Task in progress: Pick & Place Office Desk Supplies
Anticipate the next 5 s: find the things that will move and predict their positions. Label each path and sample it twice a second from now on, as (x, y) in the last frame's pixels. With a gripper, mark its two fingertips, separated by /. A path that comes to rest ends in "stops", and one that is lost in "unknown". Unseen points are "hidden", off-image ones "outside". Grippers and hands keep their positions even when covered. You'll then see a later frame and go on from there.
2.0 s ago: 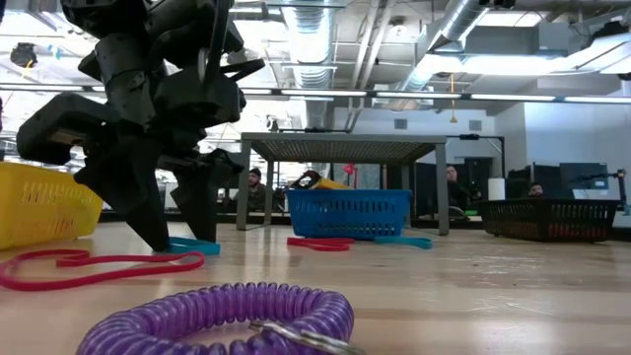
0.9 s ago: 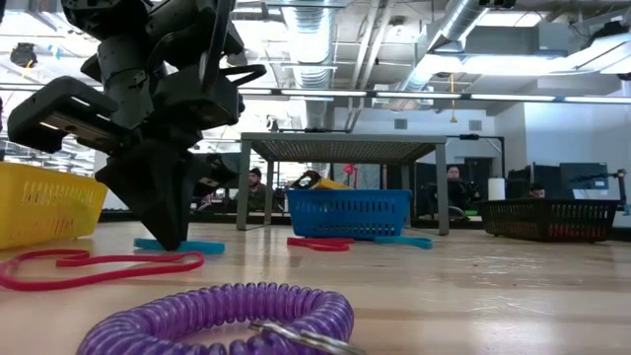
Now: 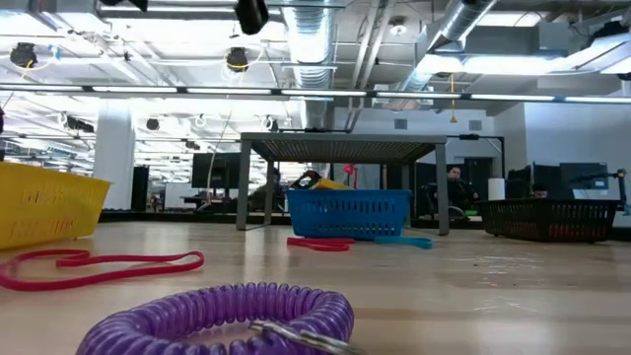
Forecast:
robot's right gripper: outside outside outside outside outside outside outside outside outside outside (536, 63)/(536, 63)

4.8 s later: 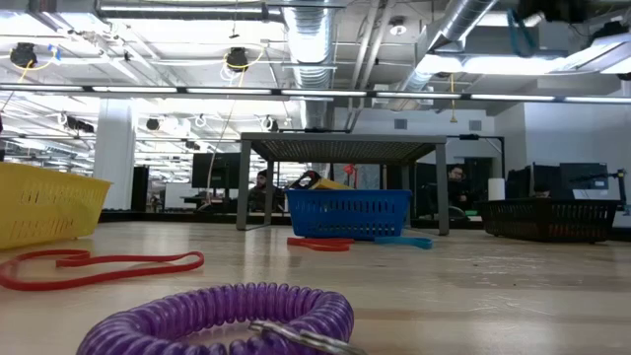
teal rubber band: (521, 34) (557, 126) (552, 163) (549, 180) (551, 182) hidden hidden hidden hidden hidden hidden
robot's right gripper: (515, 21)/(515, 21) (559, 118)/(559, 118) (549, 150)/(549, 150) (542, 168)/(550, 170) (549, 165)/(567, 171) (548, 167)/(559, 171) (487, 119)/(490, 129) (479, 79)/(474, 89) (452, 156)/(446, 165) (420, 208)/(417, 214) (415, 212)/(412, 220)

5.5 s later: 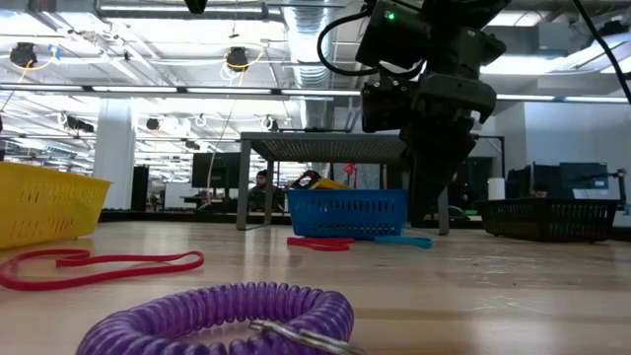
teal rubber band: (404, 242) (404, 242) (405, 242) (413, 242) (426, 220) (449, 166) (471, 112) (521, 129) (548, 171) hidden hidden
robot's right gripper: (418, 215)/(414, 221) (414, 231)/(411, 236) (423, 241)/(421, 244) (432, 244)/(432, 244) (450, 228)/(450, 228) (448, 136)/(448, 136) (474, 86)/(474, 86) (517, 98)/(517, 98) (547, 160)/(547, 160) (544, 178)/(550, 181) (502, 139)/(512, 153)

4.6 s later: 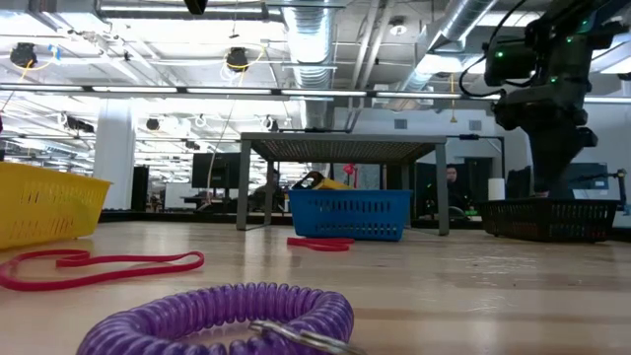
red rubber band: (321, 244) (321, 244) (321, 244) (321, 244) (321, 244) (321, 243) (320, 242) (318, 232) (315, 219) (317, 223) (321, 237)
robot's left gripper: outside outside outside outside outside (182, 1)/outside outside outside outside outside (175, 1)/outside
robot's right gripper: (539, 176)/(548, 182) (483, 111)/(490, 126) (439, 15)/(437, 31) (352, 38)/(352, 54) (329, 145)/(334, 154) (315, 231)/(322, 233) (309, 245)/(316, 246) (317, 246)/(318, 246) (321, 199)/(321, 199) (326, 144)/(326, 144) (334, 112)/(334, 112)

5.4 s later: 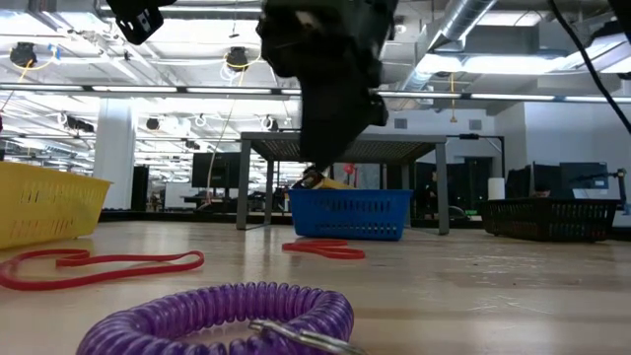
red rubber band: (324, 248) (324, 248) (316, 242) (317, 243) (322, 246) (339, 223) (345, 192) (355, 139) (397, 127) (459, 143) (521, 160)
robot's right gripper: (312, 155)/(323, 165) (279, 186)/(296, 196) (282, 242)/(295, 246) (290, 263)/(300, 263) (303, 259)/(303, 259) (329, 199)/(329, 199) (334, 145)/(334, 145) (341, 90)/(341, 90) (388, 43)/(388, 43) (464, 56)/(464, 56) (515, 108)/(515, 108)

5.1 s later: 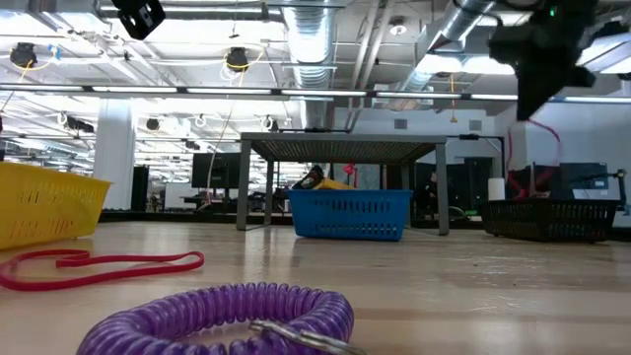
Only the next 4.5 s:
red rubber band: (533, 164) (543, 183) (546, 192) (546, 194) (546, 196) (546, 200) hidden hidden hidden hidden
robot's left gripper: outside outside outside outside outside outside outside outside (274, 53)/(239, 7) (318, 58)/(257, 6)
robot's right gripper: (519, 119)/(519, 119) (533, 161)/(533, 161) (525, 165)/(542, 169) (529, 166)/(546, 170) (513, 164)/(524, 169) (470, 130)/(477, 140) (450, 104)/(454, 116) (428, 74)/(433, 88) (427, 76)/(433, 90) (440, 65)/(447, 81)

